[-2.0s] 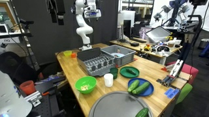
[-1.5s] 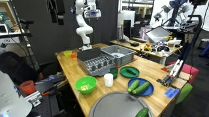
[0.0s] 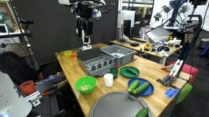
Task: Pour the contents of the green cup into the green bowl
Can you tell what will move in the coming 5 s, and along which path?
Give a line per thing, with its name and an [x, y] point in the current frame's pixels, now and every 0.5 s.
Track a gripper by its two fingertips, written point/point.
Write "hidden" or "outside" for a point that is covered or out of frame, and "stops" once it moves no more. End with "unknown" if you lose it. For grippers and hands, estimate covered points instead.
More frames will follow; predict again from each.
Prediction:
gripper: [87, 42]/[80, 37] [87, 42]/[80, 37] [90, 47]/[84, 41] [101, 53]/[95, 47] [105, 54]/[99, 48] [105, 54]/[99, 48] [106, 56]/[99, 50] [117, 58]/[109, 53] [120, 59]/[113, 54] [120, 59]/[113, 54] [118, 60]/[113, 55]

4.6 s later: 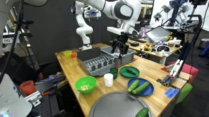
gripper: [120, 59]/[113, 54] [118, 61]/[113, 56] [116, 66]/[113, 60] [116, 70]/[115, 64] [116, 70]/[114, 64] [114, 72]/[114, 66] [115, 73]/[116, 67] [115, 75]/[116, 69] [114, 75]/[115, 69] stops

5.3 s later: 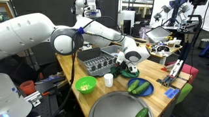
dark green cup: [114, 72] [117, 69] [118, 66] [117, 64] [112, 63] [107, 63] [103, 63] [101, 64] [99, 65] [97, 65] [94, 73]
gripper: [113, 75]/[115, 70] [115, 74]/[117, 69] [119, 69]/[120, 64] [118, 67]/[119, 62] [112, 65]/[114, 60] [106, 67]/[108, 61] [102, 67]/[103, 61] [101, 67]/[103, 61] [101, 68]/[103, 62] [97, 69]/[100, 63] [91, 75]/[96, 70]

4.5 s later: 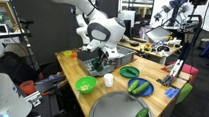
dark green cup: [97, 65] [93, 74] [89, 78] [85, 79] [82, 80] [83, 80] [83, 79] [83, 77] [83, 77] [82, 77] [80, 78]
gripper: [96, 69]/[99, 63] [91, 76]/[96, 70] [83, 82]/[92, 78] [79, 82]/[89, 80] [75, 80]/[85, 81] [78, 80]/[88, 82] [77, 78]/[87, 82] [78, 76]/[88, 80] [79, 76]/[88, 80] [79, 76]/[88, 80] [75, 77]/[85, 82]

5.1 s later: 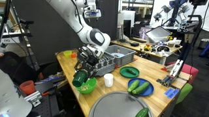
dark green cup: [80, 79] [80, 78] [82, 76] [82, 74] [83, 72] [83, 70] [85, 72] [87, 75] [89, 78] [92, 79] [92, 79]
gripper: [75, 77]/[85, 82] [75, 77]/[85, 82] [77, 76]/[87, 81] [78, 73]/[88, 78] [78, 71]/[88, 75] [79, 70]/[88, 75] [80, 70]/[90, 75] [82, 74]/[91, 79] [84, 77]/[94, 81] [87, 79]/[98, 81] [87, 79]/[98, 81]

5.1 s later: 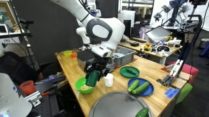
dark green cup: [92, 79] [94, 77] [100, 78] [106, 78] [109, 77] [113, 75] [119, 71] stops
gripper: [87, 79]/[98, 81] [88, 77]/[99, 78] [96, 78]/[107, 78] [102, 79]/[112, 77] [102, 79]/[112, 77] [109, 75]/[118, 72] [116, 74]/[123, 71] [117, 73]/[123, 69] [117, 75]/[122, 71] stops

